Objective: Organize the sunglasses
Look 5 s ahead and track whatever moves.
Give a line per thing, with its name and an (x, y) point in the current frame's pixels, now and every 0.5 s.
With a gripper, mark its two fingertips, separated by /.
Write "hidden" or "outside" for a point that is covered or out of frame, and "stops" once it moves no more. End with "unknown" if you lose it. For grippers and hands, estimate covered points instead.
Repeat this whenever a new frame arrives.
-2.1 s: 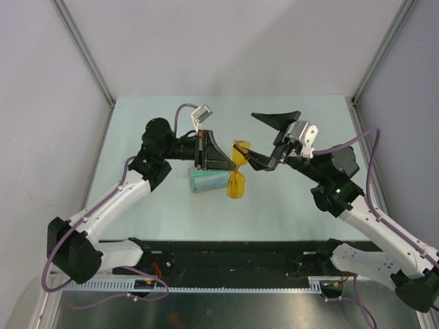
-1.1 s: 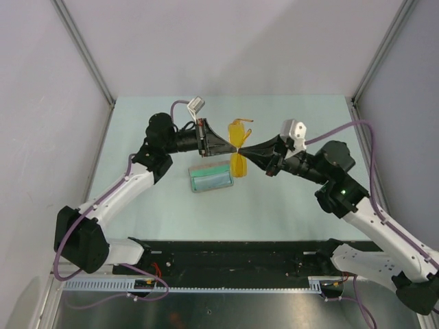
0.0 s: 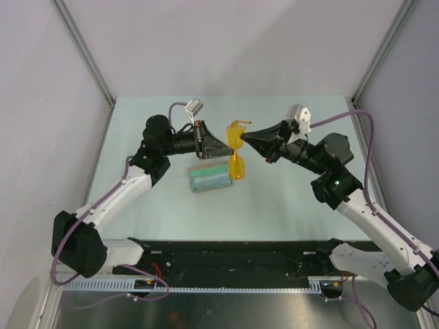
yellow sunglasses: (236, 151) (234, 157) (233, 162) (231, 160) (209, 149) (173, 144) (159, 149) (157, 152) (158, 155) stops
robot's left gripper: (234, 151)/(234, 151) (232, 156)/(232, 156) (232, 160)/(232, 160) (229, 158)/(229, 158) (212, 145)/(212, 145) (165, 145)/(165, 145) (159, 149)/(159, 149) (155, 152)/(155, 152) (155, 156)/(155, 156) stops
robot's right gripper: (241, 134)/(241, 134) (238, 117)/(238, 117) (233, 125)/(233, 125) (229, 147)/(229, 147) (228, 142)/(234, 131) (221, 155)/(233, 137) (203, 166)/(206, 145) (210, 176)/(208, 157) (210, 177)/(209, 160) (213, 173)/(214, 164) (215, 166)/(216, 162)

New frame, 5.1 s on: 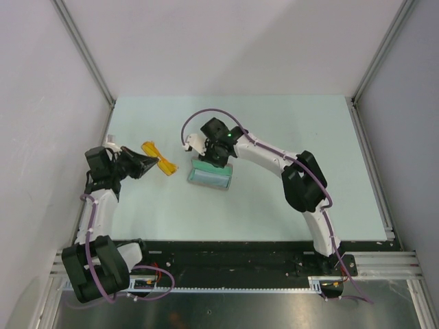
yellow sunglasses: (159, 158) (162, 161) (176, 171) (185, 178) (189, 179) (195, 178) (199, 176) stops
robot's left gripper: (157, 159)/(157, 159) (158, 161)/(158, 161) (175, 171)/(175, 171) (184, 180)/(184, 180) (188, 180)/(188, 180) (192, 178)/(192, 178) (198, 176)/(198, 176) (197, 176)/(198, 176) (197, 175)/(197, 175) (194, 166)/(194, 166) (194, 171)/(194, 171)
robot's right gripper: (216, 166)/(217, 163) (216, 170)/(218, 168) (219, 171)/(222, 169) (218, 171)/(223, 169) (209, 173)/(221, 167) (241, 159)/(244, 159) (233, 180)/(233, 180) (227, 187)/(227, 187) (219, 196)/(219, 196) (224, 193)/(224, 193) (236, 194)/(236, 194)

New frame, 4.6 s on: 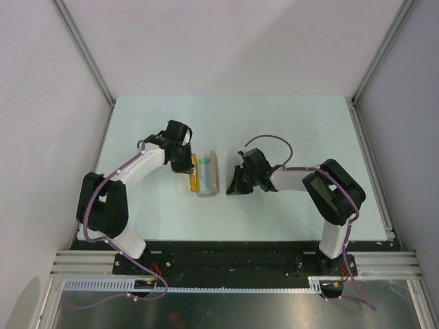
yellow sunglasses: (194, 173) (199, 175) (201, 176) (200, 176) (198, 177) (199, 177) (200, 177) (201, 177) (202, 177) (204, 178) (206, 178)
robot's left gripper: (191, 172)/(192, 172) (197, 171)/(197, 171) (200, 174)/(200, 174) (199, 172)/(199, 172) (196, 174)/(196, 174) (196, 175)/(196, 175) (196, 173)/(199, 173) (198, 174)/(200, 174) (201, 174)/(202, 174) (202, 174)/(204, 174) (202, 170)/(206, 170)
robot's right gripper: (228, 193)/(228, 193) (241, 196)/(241, 196) (247, 198)/(247, 198) stops

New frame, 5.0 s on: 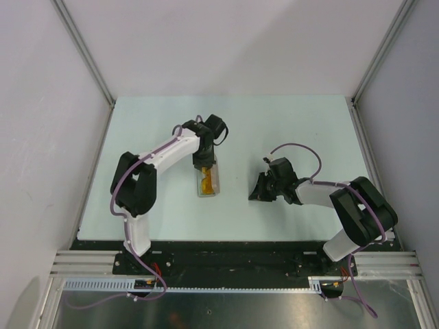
robot's left gripper: (202, 170)/(205, 170) (188, 175)/(192, 173) (181, 180)/(194, 171) (191, 175)/(195, 170) (195, 172)/(197, 171) stops
robot's right gripper: (250, 198)/(250, 198) (249, 196)/(254, 197) (233, 173)/(248, 174) (218, 162)/(230, 162) (215, 166)/(225, 167) (211, 167)/(221, 167) (207, 169)/(217, 169) (206, 170)/(217, 169) (208, 166)/(220, 165) (213, 166)/(218, 166) (209, 166)/(213, 166)

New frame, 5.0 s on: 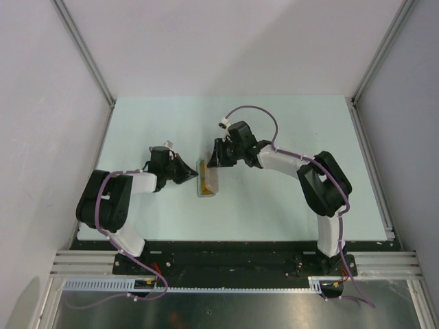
robot's left gripper: (197, 174)/(197, 174) (196, 174)/(196, 174) (195, 174)/(195, 174) (187, 167)/(187, 167) (179, 170)/(179, 170) (177, 172)/(178, 171) (162, 174)/(174, 166) (158, 174)/(171, 165) (152, 174)/(170, 161) stops
robot's right gripper: (208, 166)/(212, 166) (206, 166)/(210, 165) (204, 166)/(207, 165) (199, 165)/(202, 165) (196, 173)/(200, 172) (191, 174)/(200, 172) (194, 179)/(211, 172) stops

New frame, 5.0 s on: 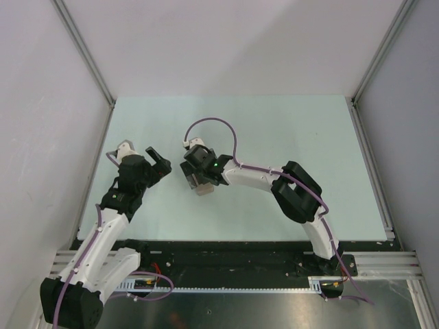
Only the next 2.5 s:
grey glasses case with teal lining: (200, 176) (202, 175) (230, 167) (234, 165) stops
robot's left gripper: (149, 175)/(168, 162) (150, 175)/(168, 162) (150, 176)/(169, 163) (151, 175)/(170, 163) (153, 174)/(172, 163) (156, 168)/(177, 160)
robot's right gripper: (193, 182)/(211, 172) (197, 186)/(212, 178) (223, 175)/(239, 174) (227, 174)/(247, 171) (225, 164)/(247, 161) (277, 154)/(303, 158)

